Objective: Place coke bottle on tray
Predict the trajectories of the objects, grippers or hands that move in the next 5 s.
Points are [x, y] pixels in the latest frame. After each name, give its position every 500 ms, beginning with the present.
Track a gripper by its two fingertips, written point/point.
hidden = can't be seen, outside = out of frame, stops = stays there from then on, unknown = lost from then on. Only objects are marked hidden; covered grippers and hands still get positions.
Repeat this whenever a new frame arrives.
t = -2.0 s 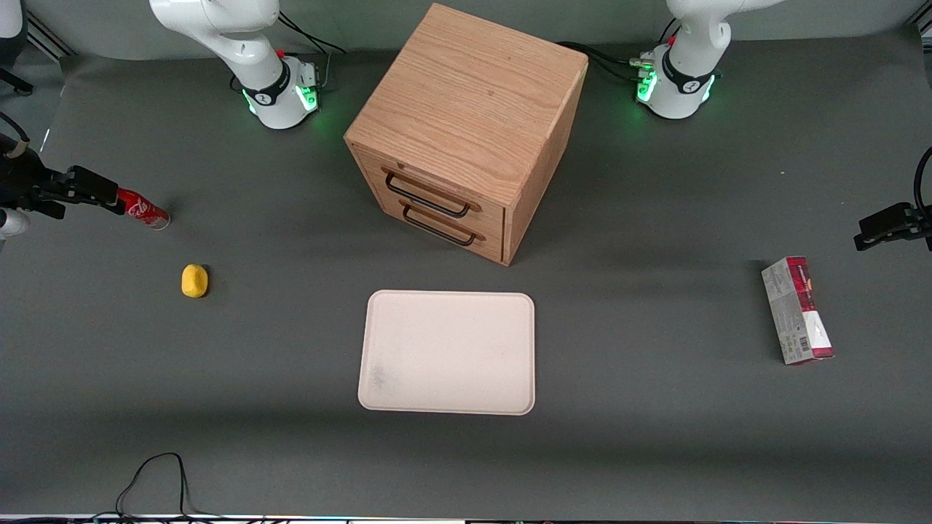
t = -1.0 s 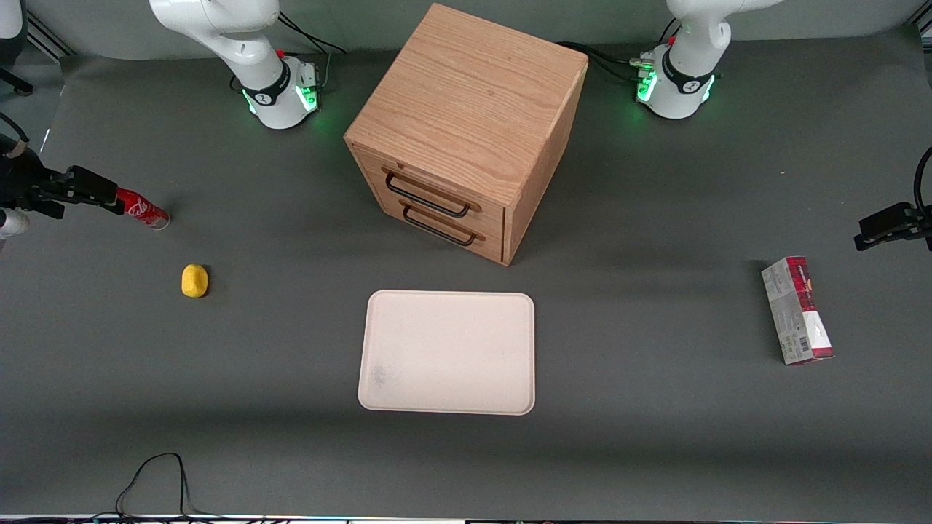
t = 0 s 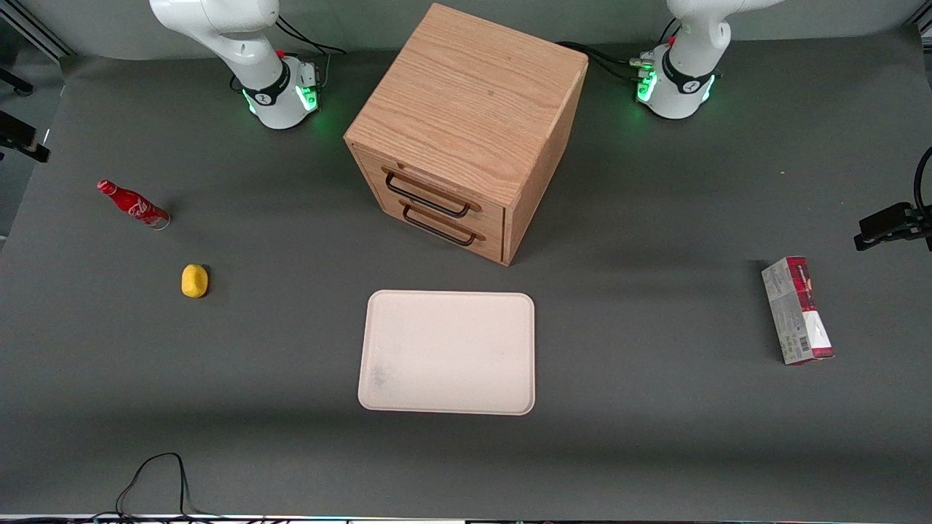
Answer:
red coke bottle: [137, 207] [137, 207] [137, 207] [137, 207] [137, 207] [137, 207] [137, 207] [137, 207] [137, 207] [134, 204] [93, 198]
gripper: outside/[47, 159] outside/[8, 139] outside/[37, 127] [12, 161]/[59, 155] [61, 184]/[102, 180] [82, 192]/[121, 186] [94, 197]/[131, 190] [105, 201]/[131, 196] [111, 200]/[126, 197] [109, 197]/[122, 195] [44, 187]/[59, 184]

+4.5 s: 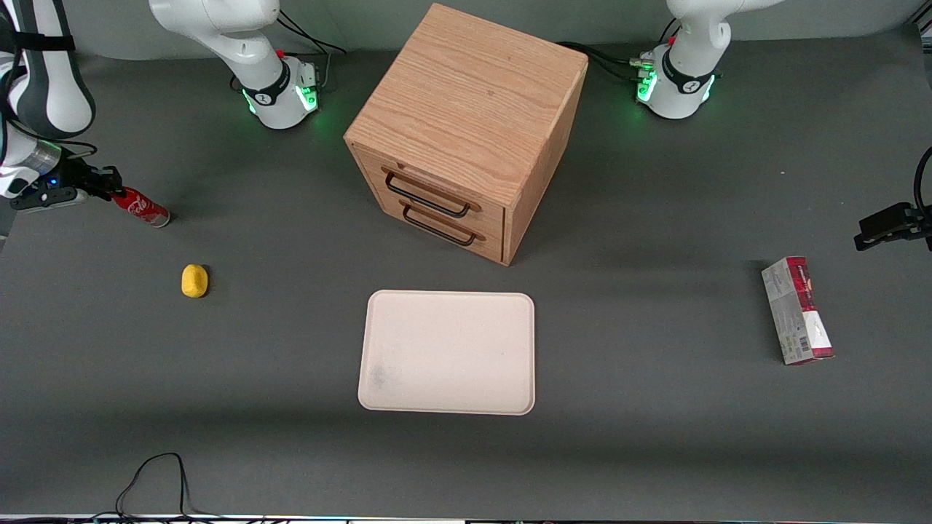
red coke bottle: [135, 204] [94, 198] [53, 193] [20, 191] [118, 246] [263, 267] [313, 291] [356, 330] [373, 355] [374, 363] [376, 364]
gripper: [110, 198]/[122, 195] [47, 188]/[62, 184] outside outside [86, 241]/[108, 233] [240, 258]/[260, 254] [297, 278]/[316, 274] [341, 332]/[358, 330] [356, 353]/[371, 351] [356, 361]/[371, 358] [357, 363]/[375, 360]

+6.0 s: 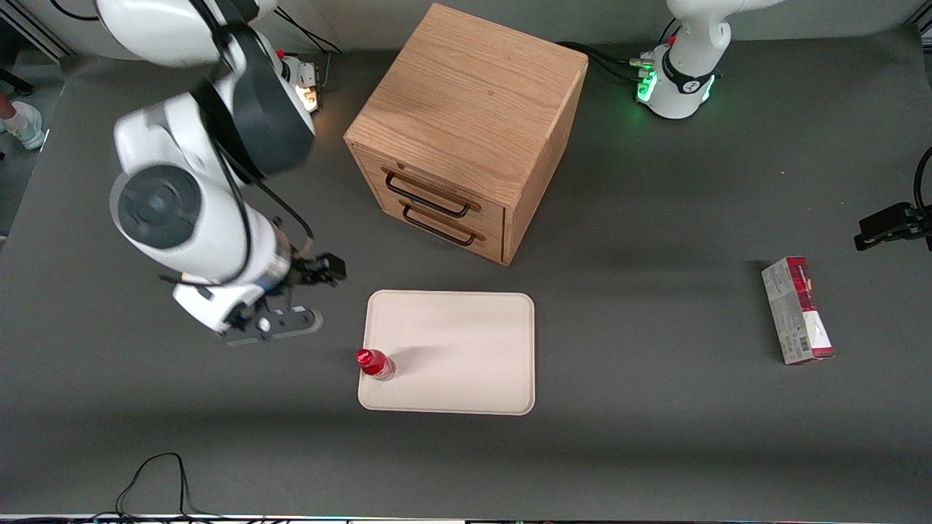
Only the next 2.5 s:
gripper: [278, 291]/[333, 282] [165, 219]/[226, 216] [83, 192]/[140, 189] [65, 199]/[122, 196] [60, 197]/[119, 194] [54, 194]/[112, 192]

